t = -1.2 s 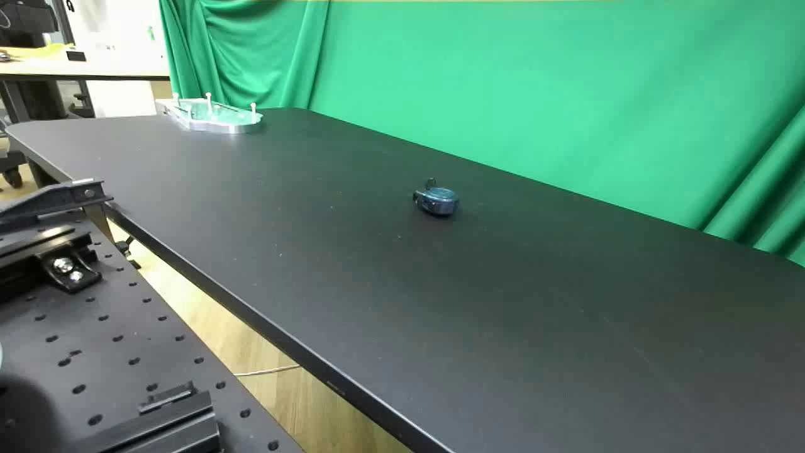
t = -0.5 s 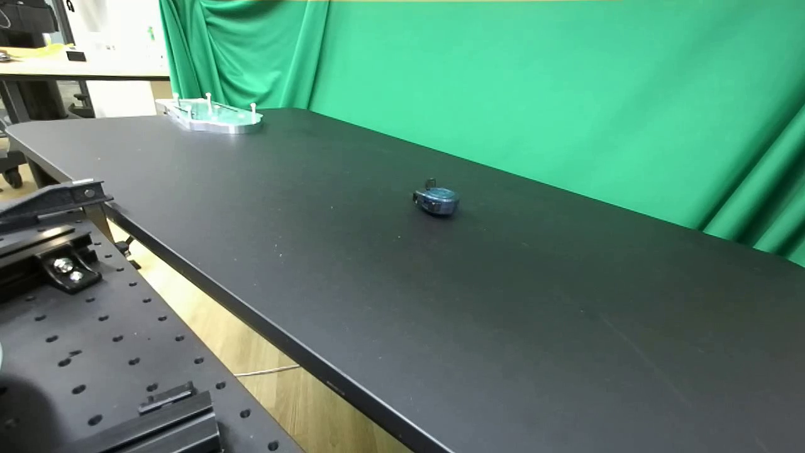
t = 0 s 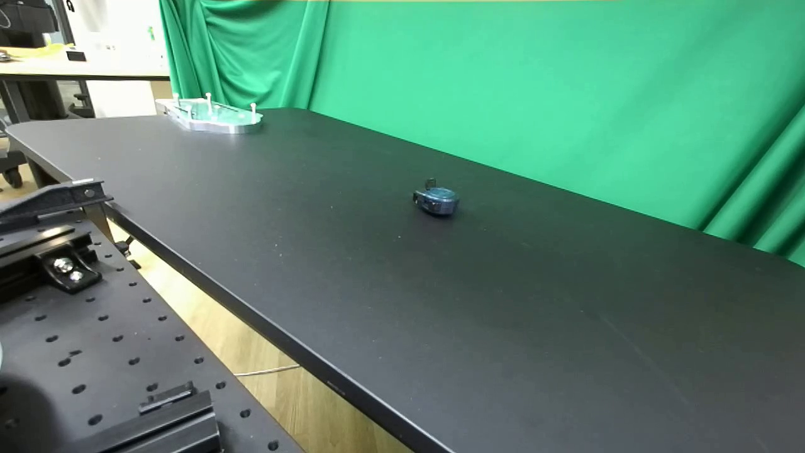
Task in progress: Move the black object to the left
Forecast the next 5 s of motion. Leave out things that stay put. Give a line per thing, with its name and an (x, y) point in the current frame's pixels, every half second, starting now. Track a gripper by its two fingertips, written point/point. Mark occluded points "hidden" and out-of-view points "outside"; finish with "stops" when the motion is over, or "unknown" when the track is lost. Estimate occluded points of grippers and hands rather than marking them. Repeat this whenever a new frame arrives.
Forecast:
small dark blue-black round lid: (436, 200) (436, 200) (436, 200) (436, 200) (436, 200) (436, 200) (436, 200) (435, 200) (434, 199) (421, 189) (383, 174)
black Robotiq gripper: outside outside (452, 72)/(514, 83) (447, 84)/(508, 96) (437, 106)/(495, 121) (430, 148)/(482, 166) (426, 172)/(471, 193) (424, 182)/(463, 202) (423, 188)/(456, 207) (411, 182)/(441, 199) (374, 167)/(404, 184)

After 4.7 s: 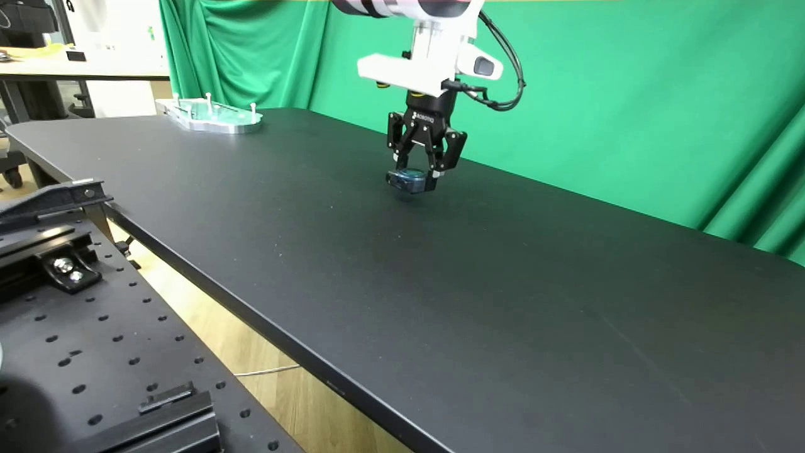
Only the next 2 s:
small dark blue-black round lid: (409, 180) (360, 169) (352, 178) stops
black Robotiq gripper: (400, 172)/(429, 190) (352, 162)/(382, 178) (344, 171)/(375, 187) (342, 174)/(374, 190) (333, 163)/(374, 181)

